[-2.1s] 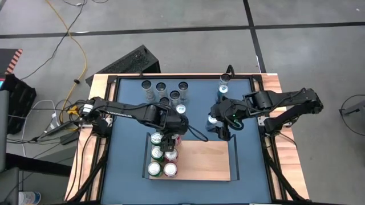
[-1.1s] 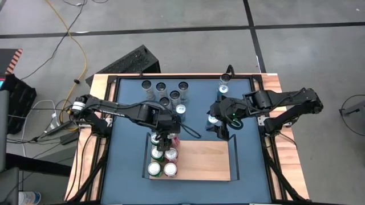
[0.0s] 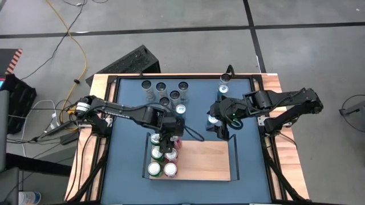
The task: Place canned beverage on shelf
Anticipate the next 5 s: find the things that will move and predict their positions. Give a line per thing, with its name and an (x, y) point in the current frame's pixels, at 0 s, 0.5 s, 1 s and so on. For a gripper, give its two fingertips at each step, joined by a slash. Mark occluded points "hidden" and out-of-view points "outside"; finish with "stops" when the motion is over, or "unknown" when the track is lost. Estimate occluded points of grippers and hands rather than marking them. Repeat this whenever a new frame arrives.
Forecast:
robot's left gripper: (175, 133)/(174, 144) (172, 132)/(172, 143) (173, 132)/(172, 146) (173, 131)/(172, 146) (172, 130)/(172, 145) (175, 114)/(177, 130) (176, 110)/(178, 126) (175, 110)/(178, 126) (176, 110)/(178, 126) (176, 110)/(178, 126) (186, 108)/(187, 125)
robot's right gripper: (207, 130)/(208, 115) (207, 130)/(207, 115) (207, 132)/(208, 117) (207, 132)/(207, 117) (207, 131)/(207, 117) (208, 118)/(212, 104) (213, 123)/(216, 110) (210, 123)/(214, 112) (209, 122)/(214, 111) (208, 123)/(211, 115) (208, 119)/(210, 112)

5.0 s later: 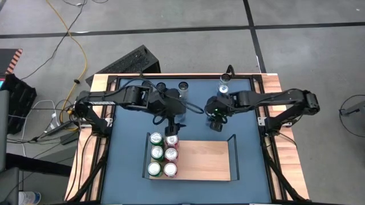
slim blue and silver can: (210, 121) (206, 121) (202, 121) (198, 120) (197, 119) (197, 118) (201, 114) (204, 102) stops
robot's left gripper: (186, 108)/(187, 125) (194, 110)/(194, 126) (200, 113)/(201, 128) (202, 113)/(203, 128) (201, 115)/(202, 127) (201, 116)/(201, 126) (204, 113)/(206, 122) (208, 98)/(210, 108) (208, 98)/(210, 107) (208, 98)/(210, 108) (202, 97)/(204, 109)
robot's right gripper: (208, 119)/(210, 112) (205, 120)/(207, 111) (204, 123)/(205, 114) (200, 122)/(202, 113) (199, 122)/(200, 113) (200, 123)/(201, 112) (214, 113)/(216, 101) (213, 114)/(214, 103) (206, 117)/(207, 105) (202, 112)/(204, 103) (203, 112)/(204, 105)

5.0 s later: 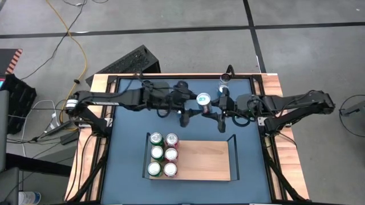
slim blue and silver can: (205, 104) (202, 110) (199, 115) (197, 117) (197, 118) (197, 118) (197, 121) (193, 130) (190, 141) (191, 162) (195, 163)
robot's left gripper: (202, 97)/(204, 109) (190, 98)/(193, 112) (191, 103)/(192, 118) (193, 105)/(194, 120) (195, 108)/(196, 122) (196, 110)/(196, 120) (194, 111)/(195, 120) (190, 119)/(191, 129) (187, 133)/(188, 144) (187, 153)/(187, 165) (194, 157)/(195, 168)
robot's right gripper: (203, 112)/(204, 105) (202, 117)/(203, 110) (199, 121)/(200, 114) (198, 123)/(199, 116) (197, 123)/(199, 116) (198, 124)/(199, 117) (202, 130)/(203, 119) (217, 129)/(220, 118) (217, 126)/(222, 117) (215, 129)/(220, 120) (216, 131)/(220, 121)

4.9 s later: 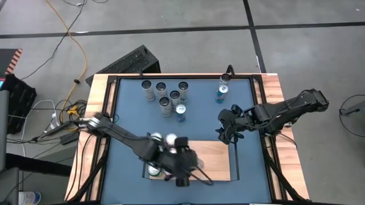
robot's left gripper: (195, 156)/(195, 168) (190, 157)/(192, 167) (188, 159)/(190, 169) (189, 161)/(191, 171) (187, 162)/(189, 172) (187, 163)/(189, 174) (186, 165)/(188, 175) (187, 164)/(189, 178) (188, 164)/(189, 178) (188, 163)/(190, 178) (189, 159)/(190, 173)

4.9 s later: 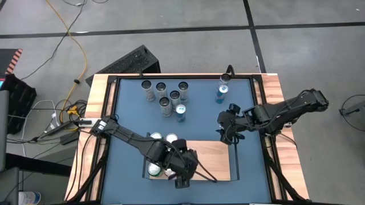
slim blue and silver can: (181, 113) (181, 113) (181, 113) (181, 113) (181, 113) (181, 113) (181, 113) (181, 114) (186, 114) (192, 121) (191, 134)
robot's left gripper: (189, 159)/(191, 173) (189, 132)/(192, 147) (184, 96)/(184, 109) (186, 101)/(184, 113) (184, 103)/(183, 114) (183, 104)/(182, 115) (182, 105)/(181, 116) (182, 106)/(182, 114) (187, 102)/(188, 111) (192, 110)/(192, 121) (189, 123)/(189, 134)
robot's right gripper: (216, 131)/(219, 120) (216, 130)/(219, 119) (216, 125)/(219, 115) (215, 117)/(220, 108) (215, 112)/(221, 103) (215, 111)/(221, 102) (215, 111)/(221, 102) (215, 111)/(221, 102) (216, 111)/(222, 102) (220, 108)/(225, 98) (253, 93)/(258, 86)

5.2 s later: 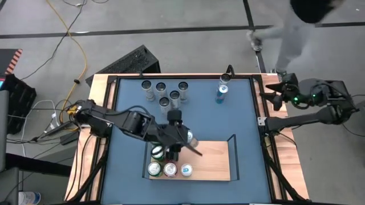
slim blue and silver can: (191, 140) (192, 147) (189, 148) hidden hidden hidden hidden hidden hidden hidden (187, 156)
robot's left gripper: (190, 131)/(190, 142) (190, 139)/(190, 151) (189, 140)/(189, 152) (189, 145)/(188, 155) (191, 149)/(190, 160) (191, 149)/(190, 160) (191, 150)/(190, 161) (191, 150)/(190, 161) (190, 149)/(188, 162) (187, 146)/(185, 159) (196, 121)/(195, 135)
robot's right gripper: (259, 94)/(264, 87) (251, 109)/(249, 100) (255, 109)/(252, 102) (252, 110)/(250, 103) (252, 110)/(250, 102) (252, 110)/(250, 103) (252, 110)/(250, 103) (252, 110)/(250, 103) (252, 110)/(250, 103) (252, 110)/(250, 103) (246, 107)/(249, 101)

